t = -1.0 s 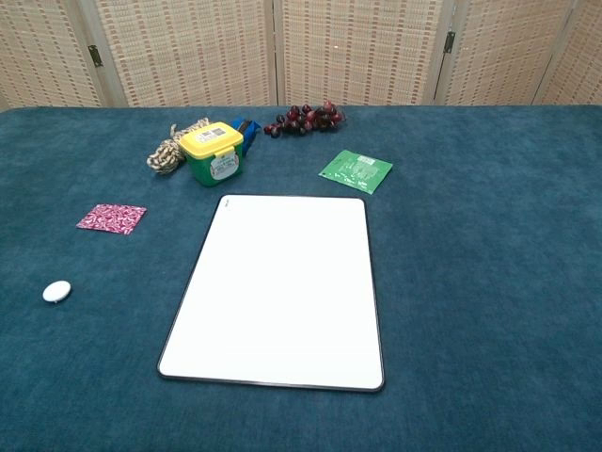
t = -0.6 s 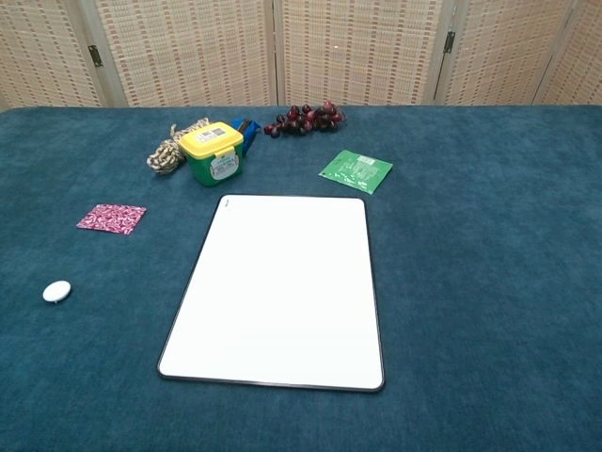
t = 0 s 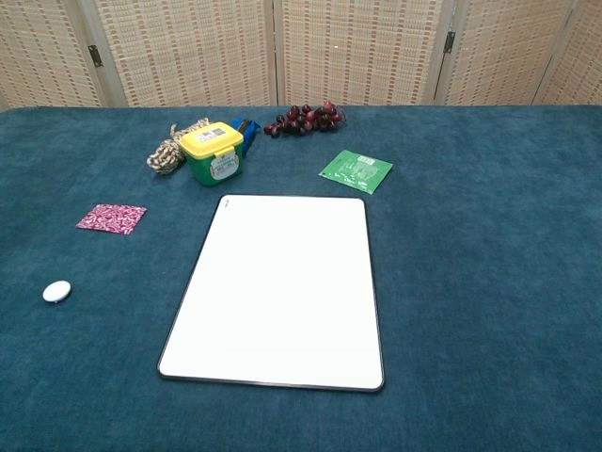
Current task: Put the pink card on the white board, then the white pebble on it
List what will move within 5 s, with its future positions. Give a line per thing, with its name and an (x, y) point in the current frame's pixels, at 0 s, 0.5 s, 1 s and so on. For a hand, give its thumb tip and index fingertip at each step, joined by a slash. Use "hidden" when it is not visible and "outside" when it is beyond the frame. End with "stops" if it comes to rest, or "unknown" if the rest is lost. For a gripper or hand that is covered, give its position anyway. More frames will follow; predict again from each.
pink patterned card: (112, 218) (112, 218) (112, 218) (112, 218) (112, 218) (111, 219) (112, 216) (165, 206) (235, 246) (253, 273) (253, 273)
robot hand: outside (18, 197)/(57, 146) (71, 215)/(102, 179) (87, 224)/(114, 191) (96, 231)/(119, 200) (98, 233)/(118, 205) (99, 229)/(119, 202) (149, 221)/(177, 191) (214, 257)/(248, 227) (207, 267)/(252, 229) (126, 256)/(164, 219)

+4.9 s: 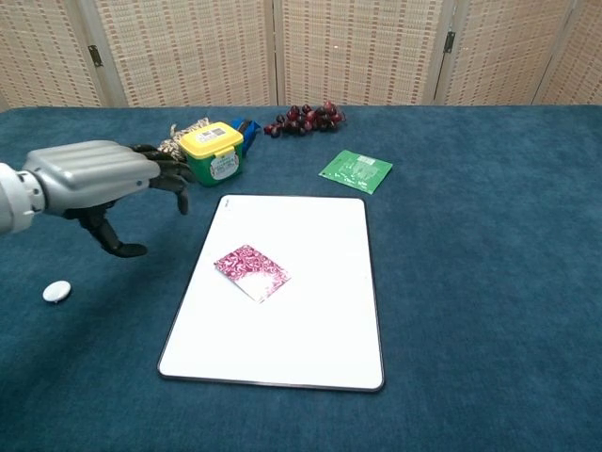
round white pebble: (56, 291) (56, 291) (56, 291) (56, 291) (57, 291) (58, 288) (100, 266) (198, 252) (244, 257) (254, 262) (260, 266)
robot hand: (145, 250)/(184, 213) (51, 278)/(85, 243) (36, 308)/(68, 275) (41, 305)/(67, 277) (49, 303)/(69, 282) (52, 299)/(71, 280) (93, 276)/(111, 257) (191, 261)/(210, 244) (233, 262)/(254, 241) (225, 246)/(257, 208) (221, 236)/(260, 188)

